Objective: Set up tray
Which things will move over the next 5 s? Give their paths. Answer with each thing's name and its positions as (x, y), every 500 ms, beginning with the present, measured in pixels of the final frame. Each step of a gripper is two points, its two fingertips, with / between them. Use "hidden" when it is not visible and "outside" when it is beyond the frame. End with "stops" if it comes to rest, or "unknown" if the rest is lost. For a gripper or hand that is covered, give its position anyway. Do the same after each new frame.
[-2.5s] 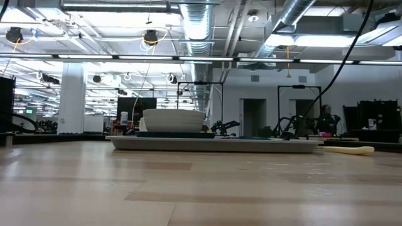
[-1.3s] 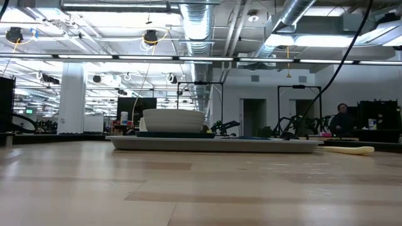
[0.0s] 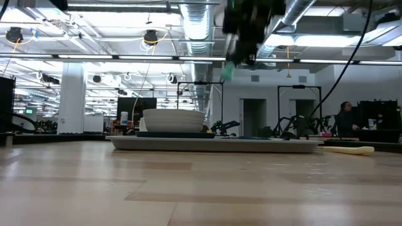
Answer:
teal-handled spoon: (230, 58) (246, 117) (256, 116) (251, 114) (240, 113) (230, 122) (228, 135) (228, 131) (236, 125) (244, 127) (247, 132)
robot's left gripper: (66, 8)/outside (107, 35)/(83, 21) (143, 91)/(131, 83) (155, 75)/(146, 65) (133, 45)/(123, 38) (120, 49)/(108, 41) (122, 44)/(110, 37) stops
robot's right gripper: (235, 59)/(235, 59) (244, 100)/(244, 100) (247, 97)/(247, 97) (243, 94)/(243, 94) (234, 90)/(234, 90) (230, 115)/(230, 115) (234, 134)/(234, 134) (238, 114)/(238, 114) (244, 104)/(244, 104) (246, 125)/(246, 125) (248, 128)/(248, 128)

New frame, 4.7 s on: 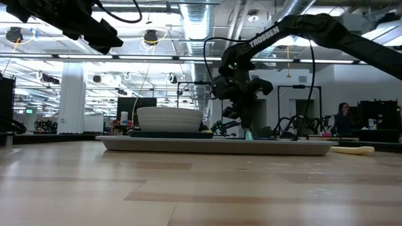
teal-handled spoon: (247, 131) (247, 133) (245, 135) (246, 138) (248, 139) stops
robot's left gripper: (123, 43)/(112, 35) (123, 43)/(112, 35) (123, 43)/(112, 36) (123, 44)/(112, 36) (124, 46)/(115, 38) (120, 49)/(107, 40) (109, 84)/(96, 75) (114, 77)/(101, 68) (115, 73)/(102, 65) stops
robot's right gripper: (248, 127)/(247, 127) (246, 129)/(246, 130) (242, 132)/(242, 132) (243, 131)/(240, 132) (243, 120)/(242, 121) (236, 88)/(237, 91) (242, 103)/(245, 105) (253, 120)/(253, 120) (252, 131)/(252, 131) (259, 133)/(259, 133) (260, 146)/(260, 146)

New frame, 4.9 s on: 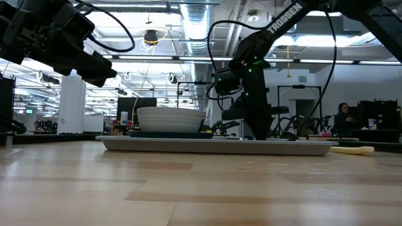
teal-handled spoon: (250, 139) (249, 139) (247, 139) (247, 139) (247, 139) (247, 139) (244, 139) (238, 139) (234, 139) stops
robot's right gripper: (261, 146)/(261, 146) (257, 146)/(257, 146) (248, 134)/(248, 134) (250, 135)/(250, 135) (247, 135)/(247, 135) (247, 135)/(247, 135) (249, 144)/(249, 144) (245, 144)/(245, 144) (231, 138)/(231, 138) (232, 138)/(232, 138) (235, 138)/(235, 138)

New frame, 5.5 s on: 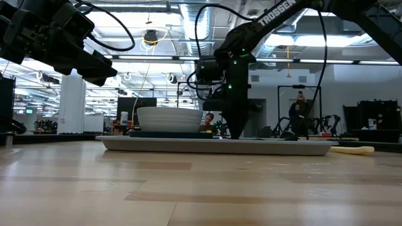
robot's right gripper: (234, 141)/(234, 141) (225, 141)/(225, 141) (234, 139)/(234, 139) (248, 146)/(248, 146) (254, 145)/(254, 145) (256, 144)/(256, 144) (270, 107)/(270, 107) (327, 105)/(327, 105) (334, 140)/(338, 140) (334, 156)/(344, 155) (338, 152)/(339, 152)

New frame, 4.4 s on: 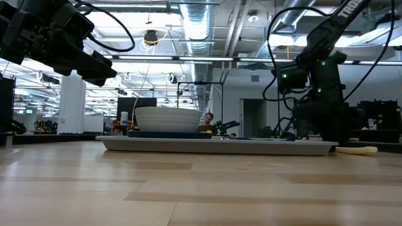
yellow-handled knife: (341, 149) (344, 149) (329, 133) (286, 114) (278, 123) (280, 132) (280, 138) stops
robot's left gripper: (116, 73)/(102, 66) (116, 73)/(102, 66) (116, 73)/(102, 66) (116, 73)/(102, 66) (116, 73)/(102, 66) (116, 73)/(102, 66) (116, 73)/(102, 66) (118, 65)/(105, 58) (98, 40)/(84, 29) (104, 62)/(93, 51) (103, 64)/(94, 52)
robot's right gripper: (333, 153)/(342, 153) (339, 154)/(341, 154) (330, 138)/(332, 138) (279, 113)/(280, 114) (271, 125)/(273, 125) (272, 139)/(274, 140) (269, 139)/(276, 140) (258, 125)/(268, 128) (249, 67)/(255, 75) (259, 43)/(261, 53) (312, 1)/(301, 16)

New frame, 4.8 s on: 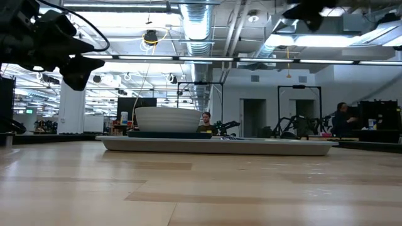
robot's right gripper: (284, 5)/(281, 17) (337, 20)/(321, 34) (324, 46)/(314, 58) (325, 49)/(314, 61) stops

